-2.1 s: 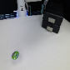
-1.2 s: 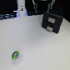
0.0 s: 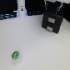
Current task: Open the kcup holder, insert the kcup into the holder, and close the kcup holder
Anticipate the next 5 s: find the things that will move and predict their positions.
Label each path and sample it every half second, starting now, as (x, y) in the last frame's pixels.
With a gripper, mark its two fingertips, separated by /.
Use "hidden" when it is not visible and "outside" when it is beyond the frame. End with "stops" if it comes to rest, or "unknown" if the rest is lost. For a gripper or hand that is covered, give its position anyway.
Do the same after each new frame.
black K-cup holder drawer with silver handle: (53, 15) (53, 15) (53, 15) (53, 15) (53, 15) (53, 18) (52, 20) (52, 23) (51, 25) stops
robot gripper with teal fingertips: (46, 10)/(56, 14) (48, 15)/(57, 18) (48, 18)/(56, 21) (48, 20)/(56, 23) (48, 21)/(55, 23) (47, 24)/(55, 26) (46, 27)/(54, 29) (45, 30)/(53, 33) (44, 33)/(52, 36) (39, 36)/(47, 40) (33, 38)/(40, 45)

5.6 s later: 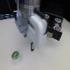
white K-cup with green lid: (16, 57) hidden hidden hidden hidden hidden hidden (20, 47) (31, 34) (42, 23) (49, 18)
robot gripper with teal fingertips: (25, 41)/(32, 50) (21, 46)/(25, 56) (16, 51)/(17, 62) (15, 53)/(16, 63) (15, 54)/(16, 63) (15, 54)/(16, 61) (17, 49)/(19, 55) (20, 43)/(22, 49) (30, 30)/(34, 34) (40, 18)/(45, 21) (46, 14)/(53, 16)

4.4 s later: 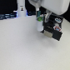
white K-cup with green lid: (40, 24) (47, 19) (50, 17) (50, 17) (51, 17) (51, 17) (51, 20) (51, 22) (51, 23) (51, 24) (51, 24)
robot gripper with teal fingertips: (38, 20)/(43, 23) (45, 14)/(51, 17) (48, 13)/(54, 15) (48, 13)/(54, 15) (48, 13)/(54, 15) (49, 14)/(55, 16) (49, 16)/(55, 18) (49, 19)/(55, 21) (49, 18)/(56, 20) (48, 17)/(58, 19) (45, 18)/(57, 20)

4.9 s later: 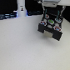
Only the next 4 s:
black K-cup holder drawer with silver handle: (51, 25) (51, 25) (51, 25) (51, 25) (52, 24) (52, 22) (53, 19) (53, 16) (53, 15)
robot gripper with teal fingertips: (45, 17)/(57, 19) (42, 21)/(54, 24) (41, 31)/(54, 35) (43, 33)/(54, 36) (44, 32)/(55, 34) (45, 29)/(56, 31) (48, 25)/(57, 27) (50, 22)/(58, 23) (52, 19)/(60, 20)

